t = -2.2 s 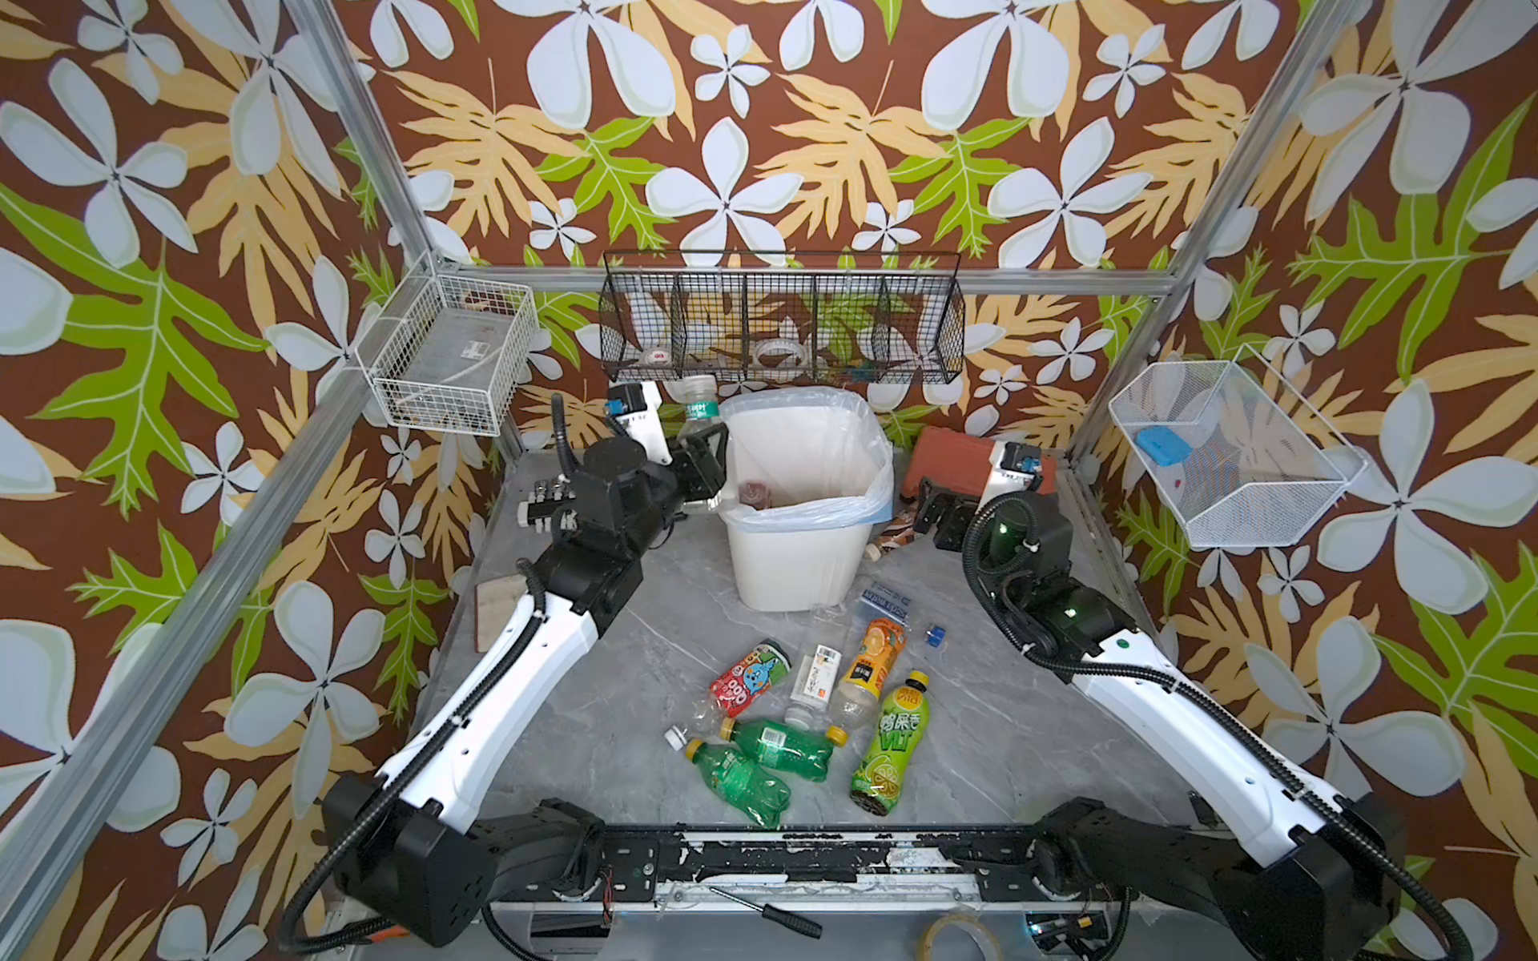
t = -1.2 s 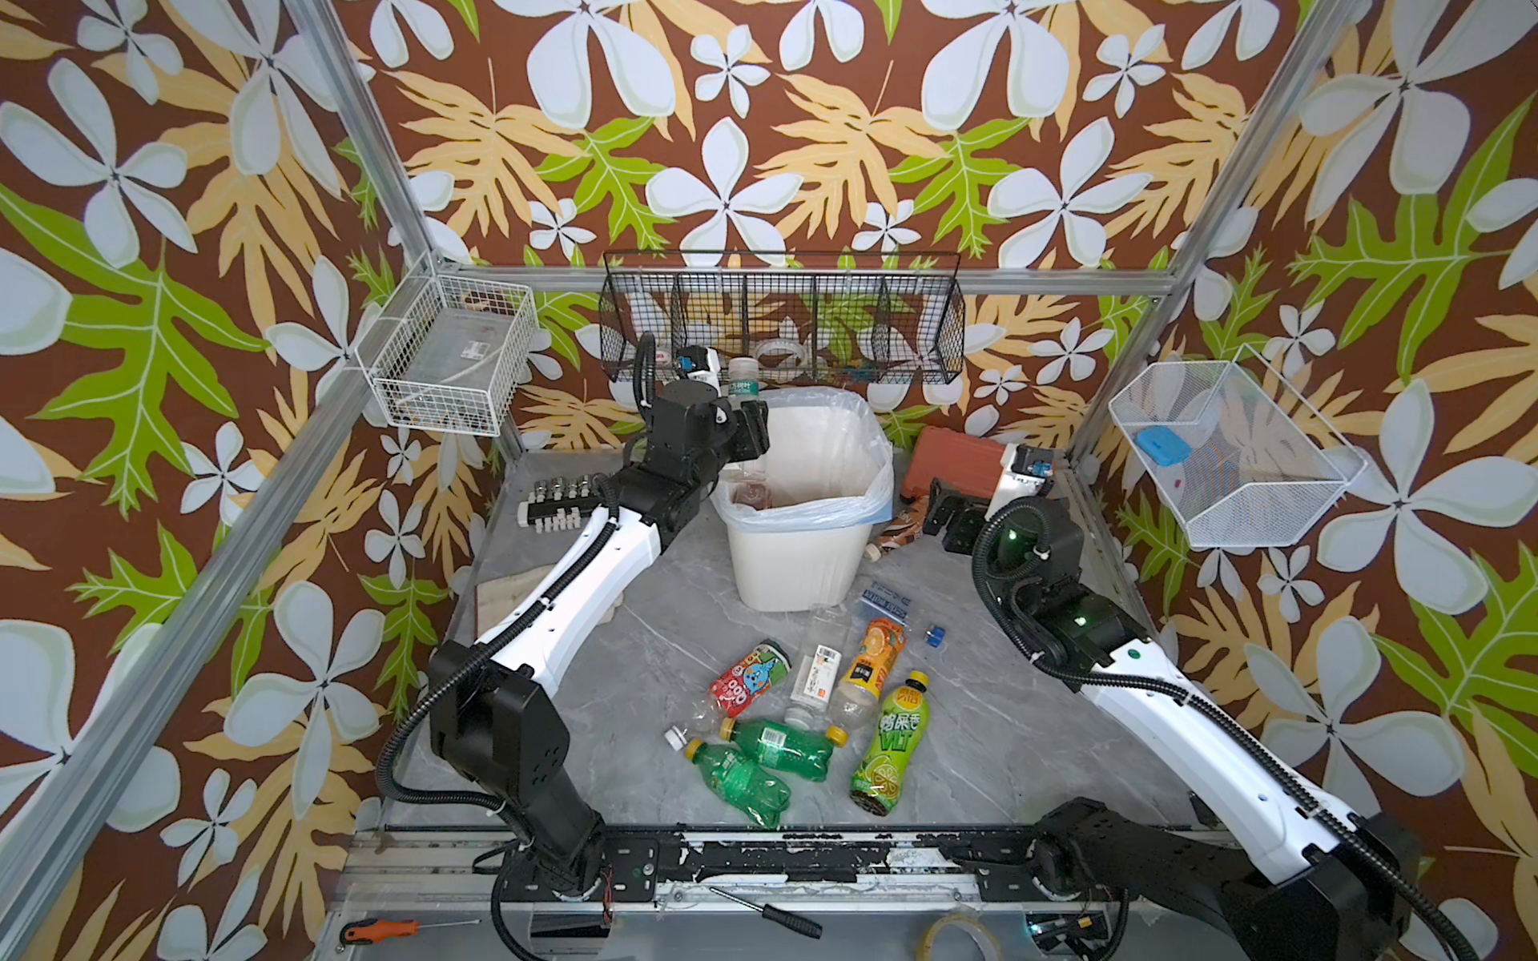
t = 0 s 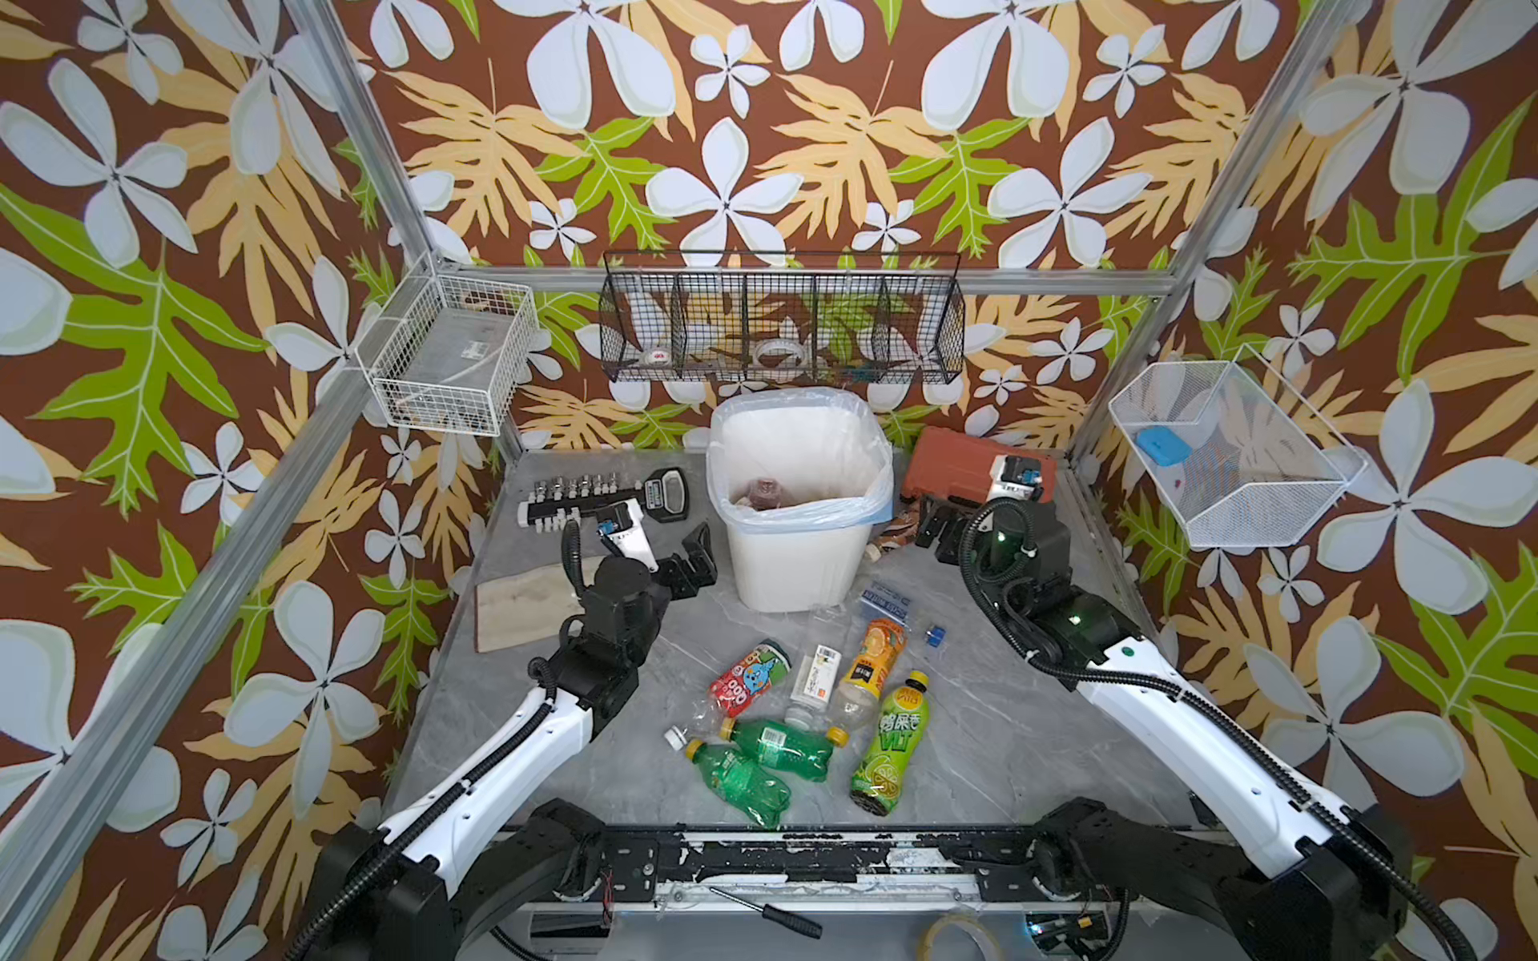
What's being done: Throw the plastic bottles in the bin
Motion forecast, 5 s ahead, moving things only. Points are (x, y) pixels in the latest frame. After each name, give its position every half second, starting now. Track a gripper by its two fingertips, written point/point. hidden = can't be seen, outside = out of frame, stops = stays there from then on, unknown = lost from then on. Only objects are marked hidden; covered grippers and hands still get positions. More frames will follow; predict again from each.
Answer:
yellow-green tea bottle: (892, 742) (892, 742) (892, 742) (895, 740) (911, 724) (928, 629) (915, 455) (860, 381) (849, 415) (829, 470) (806, 486)
left gripper: (704, 526)/(714, 574) (708, 526)/(716, 575) (706, 527)/(713, 579) (702, 530)/(709, 585) (701, 533)/(709, 587) (697, 544)/(707, 595) (691, 562)/(703, 610) (686, 568)/(698, 617) (685, 567)/(698, 616) (689, 570)/(702, 617) (699, 577)/(709, 623)
right gripper: (928, 497)/(918, 543) (910, 595)/(902, 638) (889, 689)/(889, 728) (886, 707)/(898, 741) (899, 697)/(907, 730) (916, 613)/(915, 653) (902, 457)/(896, 503) (845, 386)/(844, 431) (830, 386)/(831, 431) (839, 413)/(839, 460) (907, 474)/(902, 524)

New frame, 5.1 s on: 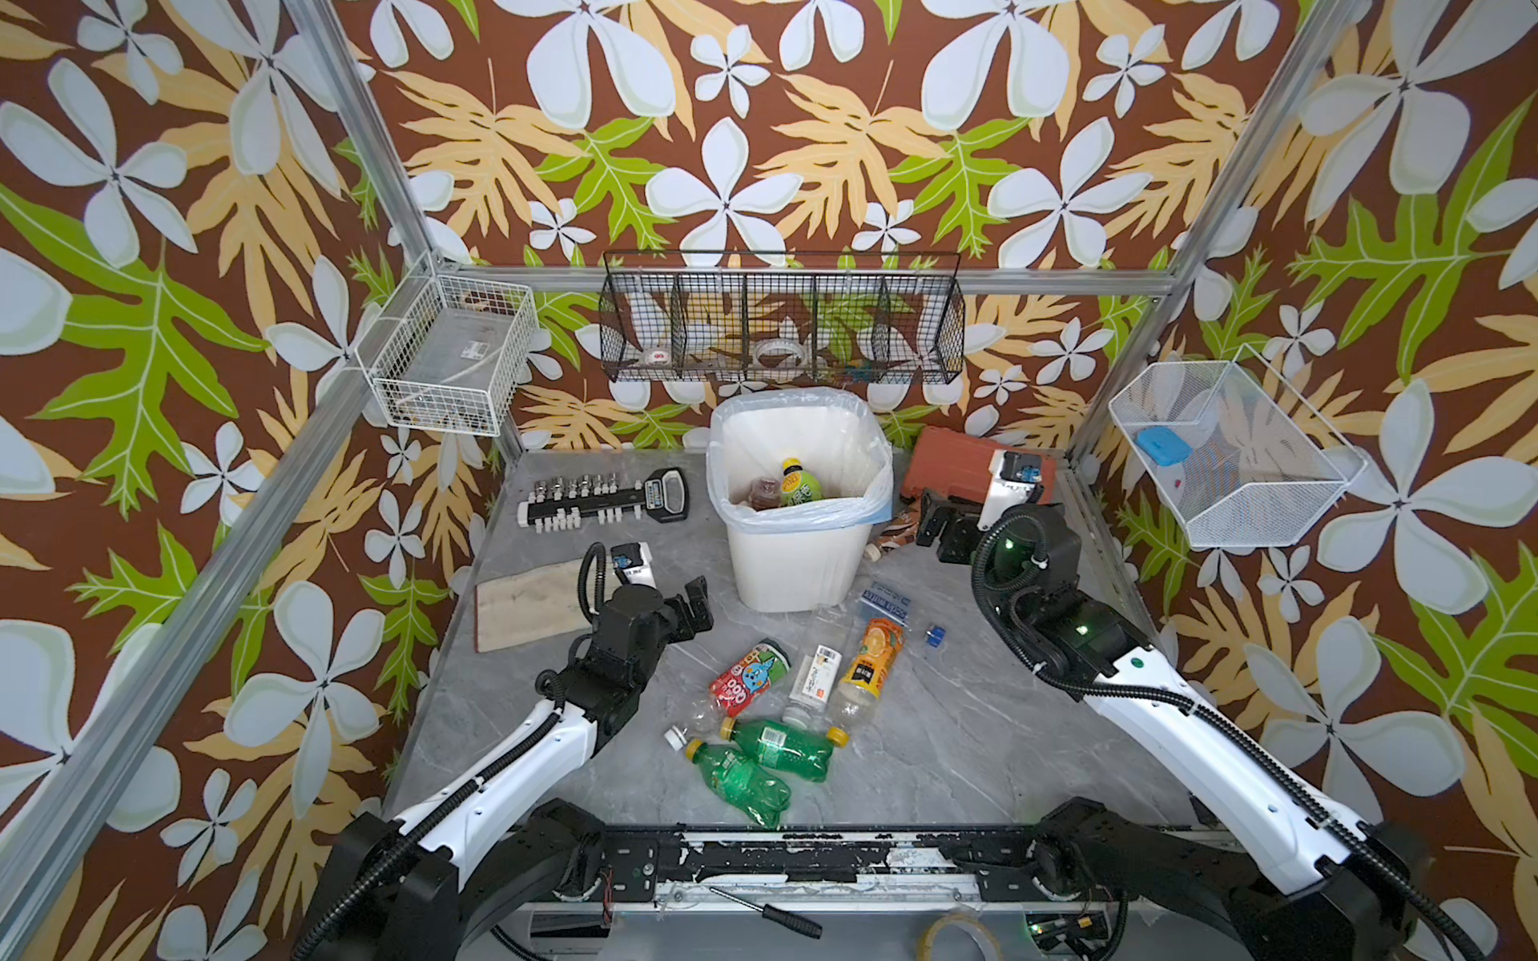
bottle with red cartoon label: (733, 692) (733, 692) (733, 692) (733, 692) (735, 688) (712, 666) (675, 609) (702, 502) (755, 398) (799, 380) (786, 452)
left gripper: (702, 579)/(711, 625) (734, 618)/(734, 661) (761, 656)/(759, 699) (758, 660)/(755, 703) (757, 654)/(765, 685) (736, 628)/(744, 661) (695, 583)/(703, 627) (722, 483)/(727, 531) (773, 389)/(777, 435) (816, 376)/(815, 416) (827, 375)/(824, 418)

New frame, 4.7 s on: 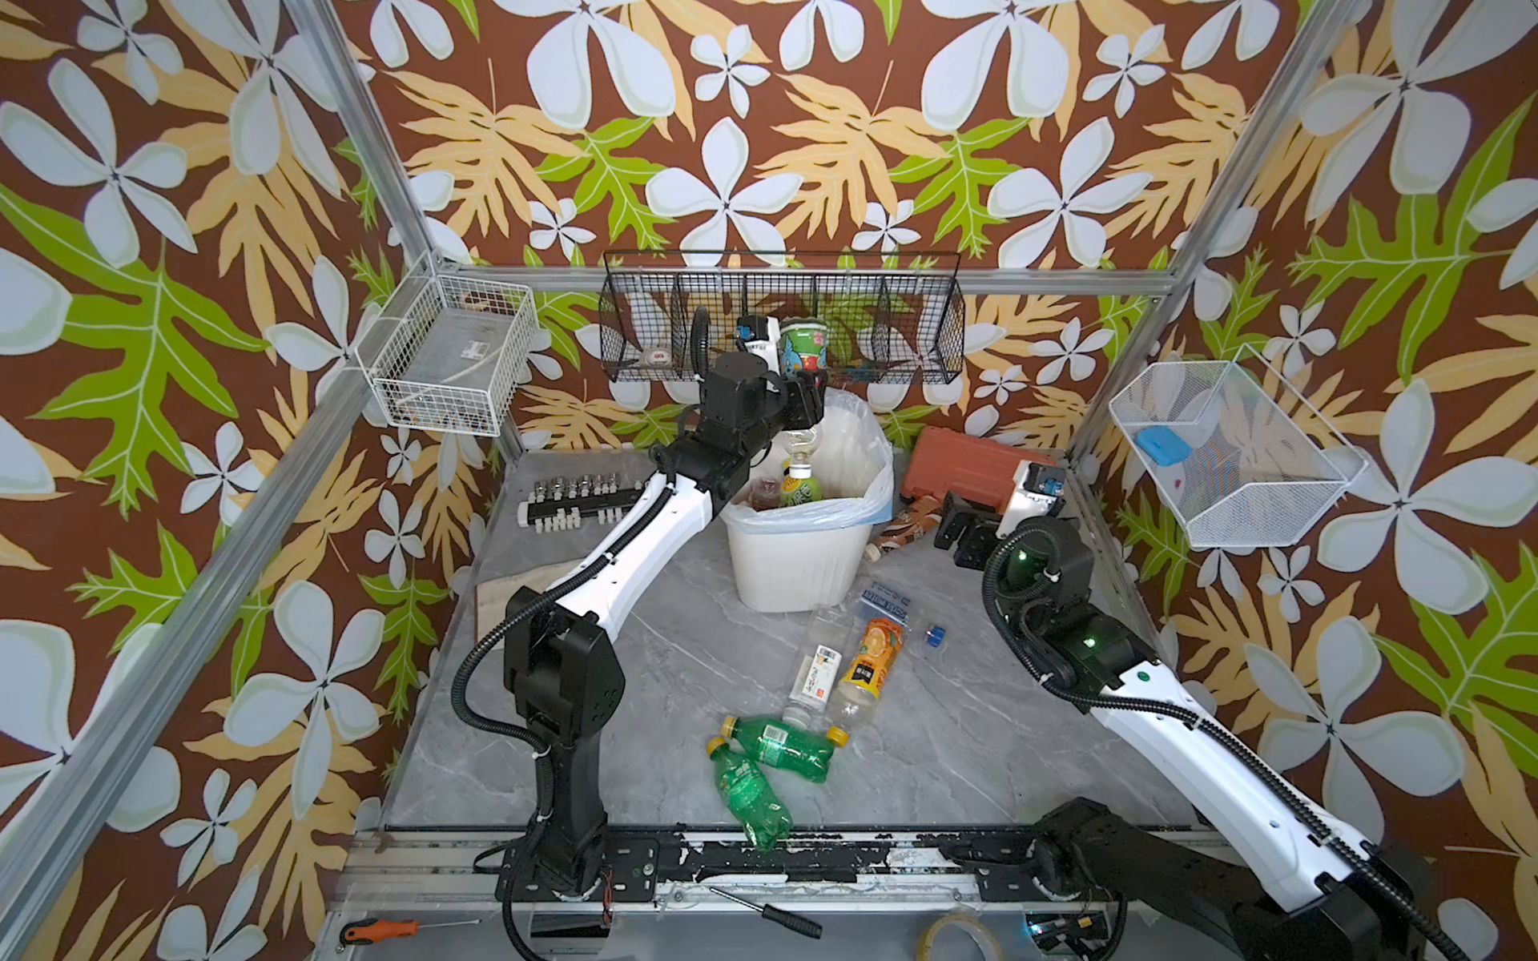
bottle with red cartoon label: (805, 384) (776, 485) (749, 485) stops
bottle with orange label: (868, 673) (868, 673) (868, 673) (868, 673) (868, 673) (868, 673) (868, 673) (874, 659) (919, 601) (942, 508) (872, 420)
left gripper: (822, 380)/(819, 418) (829, 372)/(827, 418) (761, 457)/(761, 516) (714, 548)/(721, 603) (709, 554)/(719, 607) (701, 560)/(711, 616) (697, 562)/(709, 617) (699, 564)/(711, 619) (700, 567)/(713, 620) (694, 568)/(709, 618) (687, 570)/(703, 621)
right gripper: (949, 493)/(935, 545) (947, 495)/(935, 545) (937, 508)/(926, 555) (920, 529)/(911, 574) (883, 610)/(882, 647) (860, 638)/(873, 671) (858, 644)/(875, 675) (866, 634)/(878, 665) (910, 578)/(912, 616) (929, 487)/(928, 532) (855, 402)/(855, 450)

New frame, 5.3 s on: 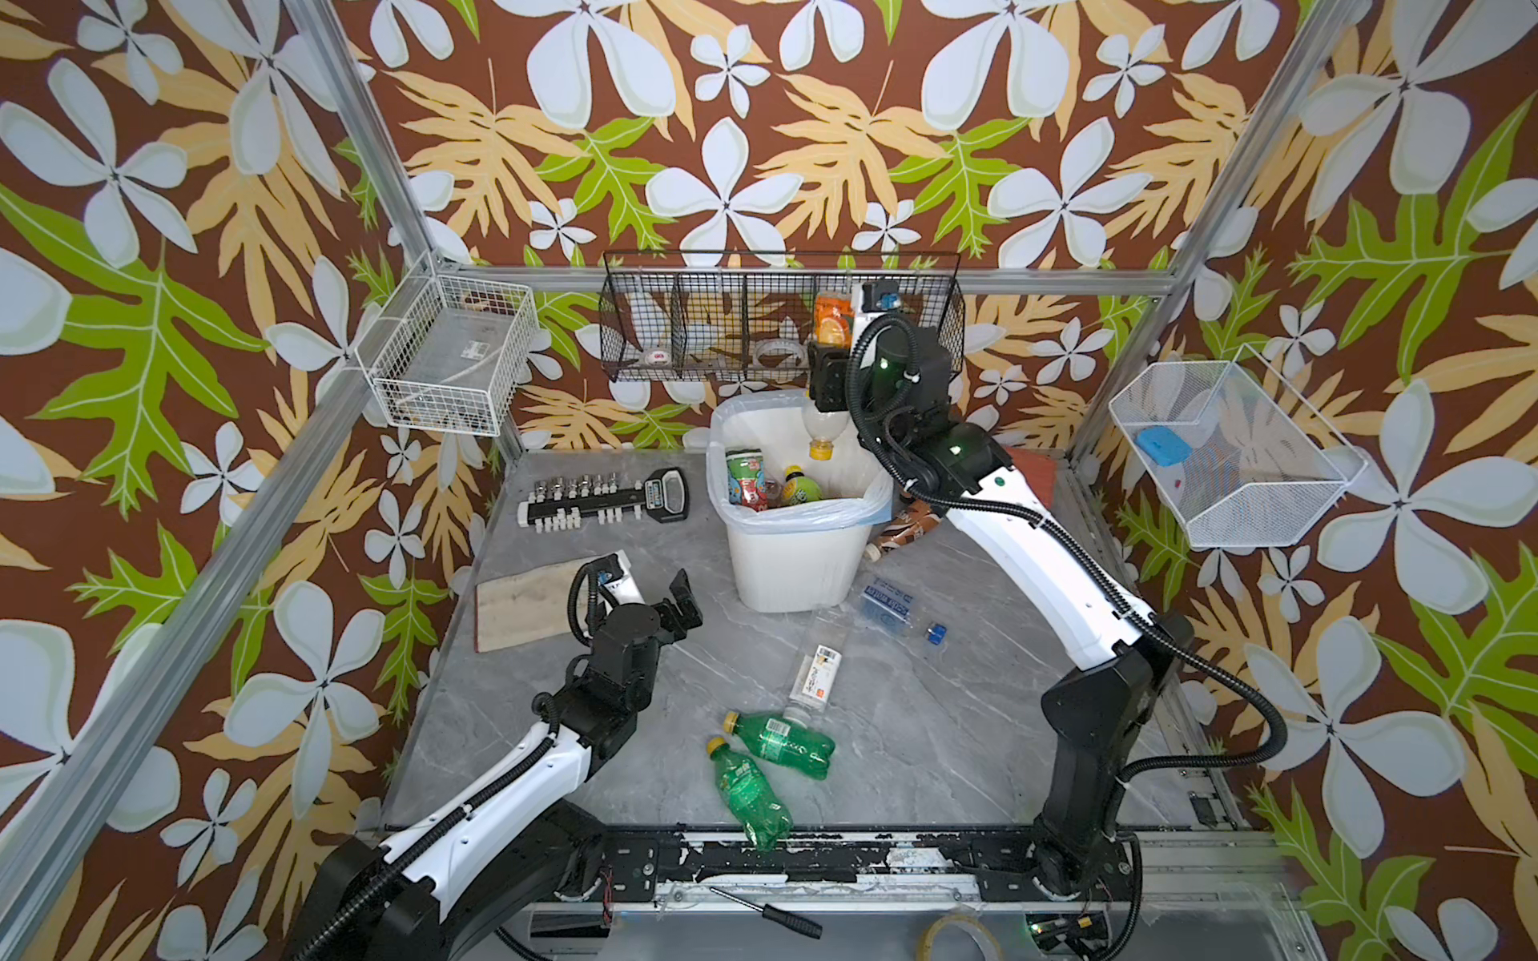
bottle with orange label: (829, 368) (797, 401) (812, 464) (819, 490) (819, 490) (819, 490) (819, 490) (819, 490) (819, 490) (819, 490) hidden
clear bottle with white label: (817, 673) (817, 673) (817, 673) (817, 673) (817, 673) (817, 673) (819, 671) (824, 670) (846, 654) (882, 583) (869, 454)
green bottle with yellow cap: (781, 742) (781, 742) (781, 742) (781, 742) (781, 742) (781, 742) (781, 742) (781, 741) (784, 731) (793, 704) (802, 681)
left gripper: (682, 572)/(699, 622) (682, 572)/(699, 622) (689, 572)/(704, 622) (725, 579)/(735, 628) (782, 594)/(784, 642) (843, 634)/(839, 680) (852, 639)/(845, 683) (859, 638)/(849, 680) (872, 622)/(859, 662) (905, 566)/(882, 608) (895, 443)/(876, 506)
right gripper: (810, 351)/(812, 401) (783, 387)/(787, 431) (878, 455)/(875, 501) (928, 488)/(919, 535) (941, 495)/(928, 541) (952, 500)/(935, 548) (959, 501)/(941, 549) (965, 503)/(946, 551) (973, 505)/(953, 553) (989, 506)/(966, 554) (1003, 505)/(976, 553)

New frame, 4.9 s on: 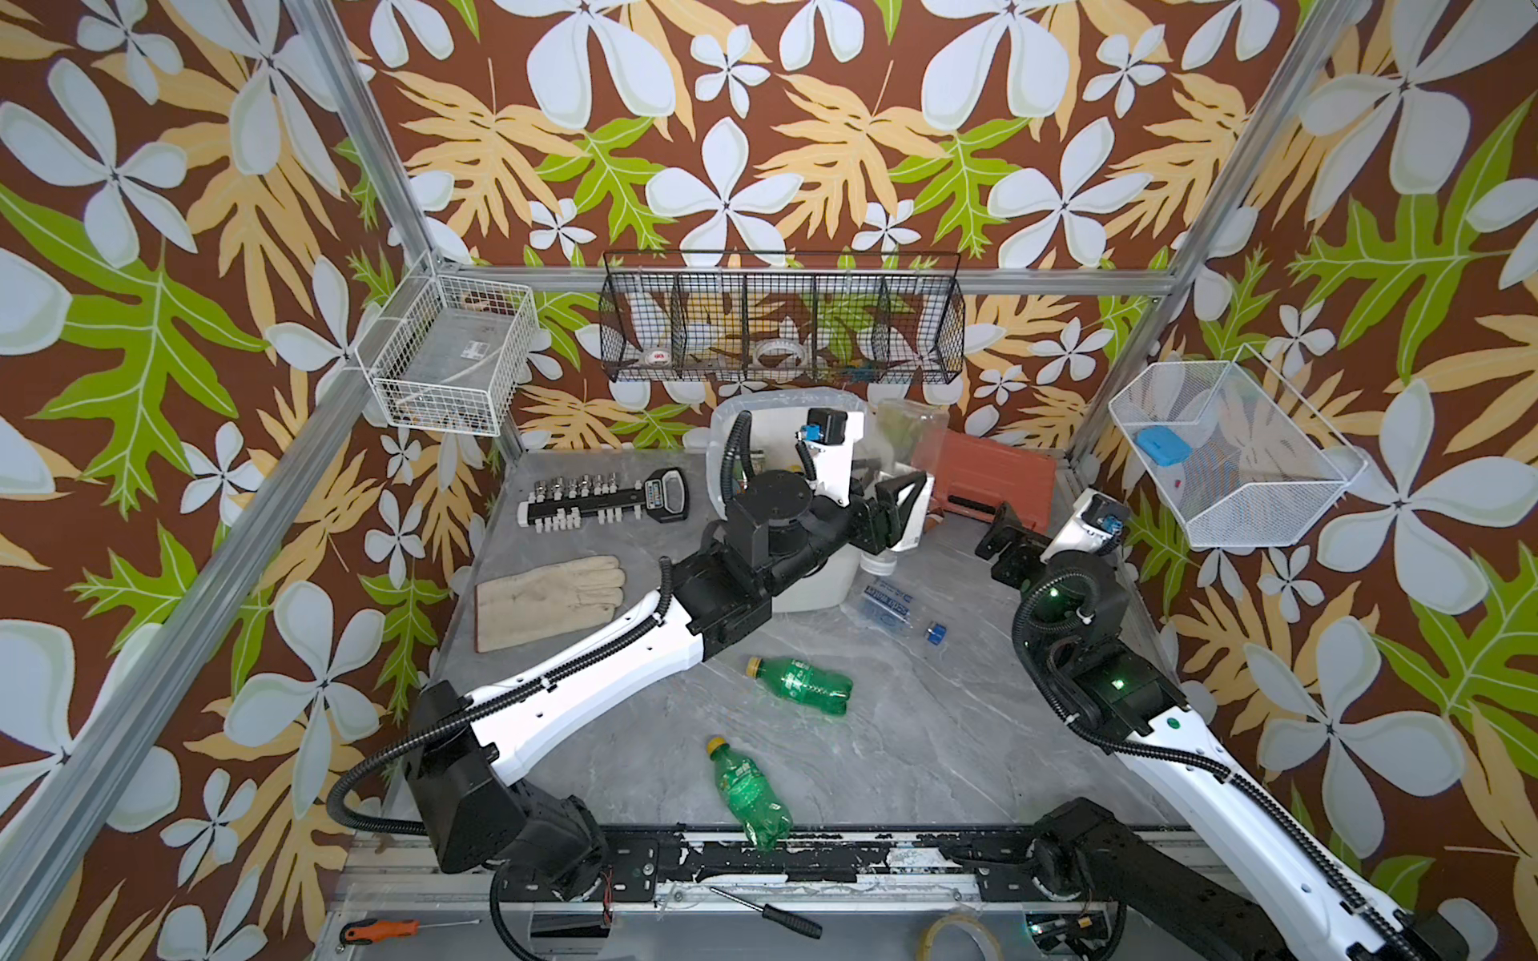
clear bottle with white label: (901, 488) (800, 417) (754, 399) (768, 436) (783, 485) stops
green bottle with yellow cap: (800, 682) (803, 680) (803, 680) (803, 680) (803, 680) (803, 680) (803, 678) (805, 670) (806, 661) (839, 630) (918, 567)
left gripper: (925, 476)/(899, 533) (824, 411)/(824, 462) (772, 393)/(791, 430) (765, 394)/(788, 437) (735, 445)/(753, 501) (682, 550)/(704, 602) (677, 551)/(703, 599) (672, 555)/(698, 602) stops
right gripper: (1004, 505)/(978, 553) (997, 505)/(970, 553) (992, 504)/(965, 552) (987, 500)/(962, 548) (969, 499)/(948, 546) (927, 514)/(917, 560) (849, 590)/(863, 638) (830, 607)/(838, 655) (812, 624)/(813, 672) (833, 621)/(833, 669) (913, 586)/(920, 634)

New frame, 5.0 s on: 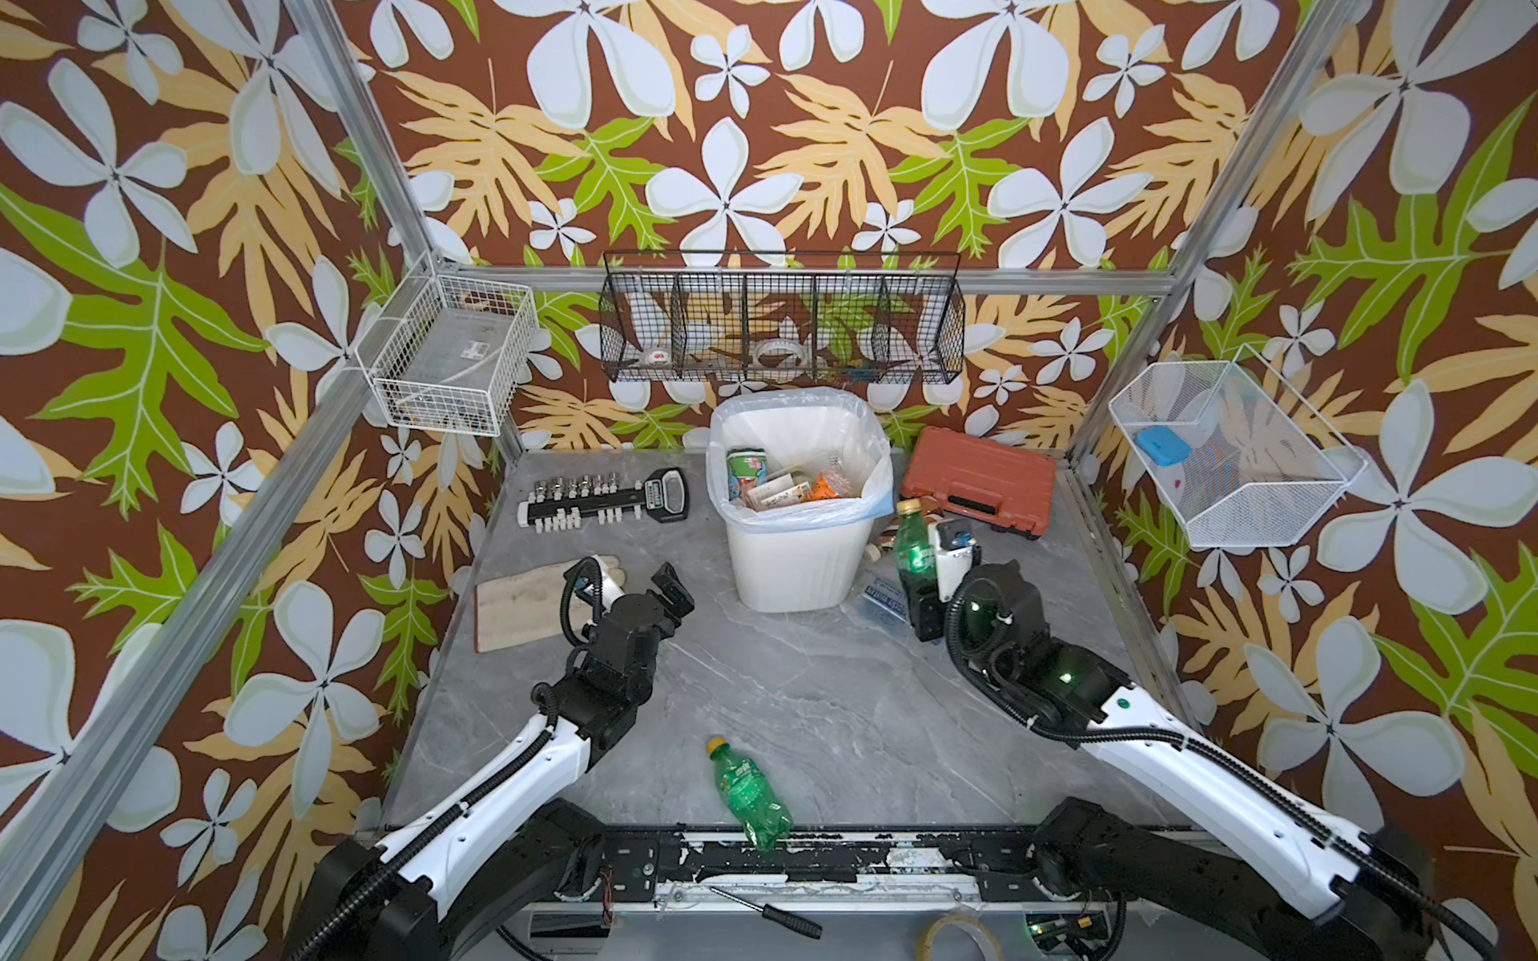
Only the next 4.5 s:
green bottle with yellow cap: (918, 567) (937, 466) (850, 414) (832, 430) (828, 444) stops
left gripper: (668, 562)/(692, 605) (663, 569)/(687, 610) (663, 569)/(687, 610) (666, 571)/(689, 612) (674, 572)/(695, 613) (689, 607)/(707, 645) (712, 684)/(726, 723) (739, 751)/(745, 795) (754, 767)/(747, 812) (759, 771)/(745, 810)
right gripper: (913, 586)/(920, 634) (916, 493)/(920, 545) (839, 445)/(844, 488) (855, 435)/(852, 485) (898, 449)/(888, 501) (931, 475)/(918, 523) (931, 481)/(919, 529) (934, 487)/(922, 535) (940, 493)/(928, 542) (942, 497)/(928, 545)

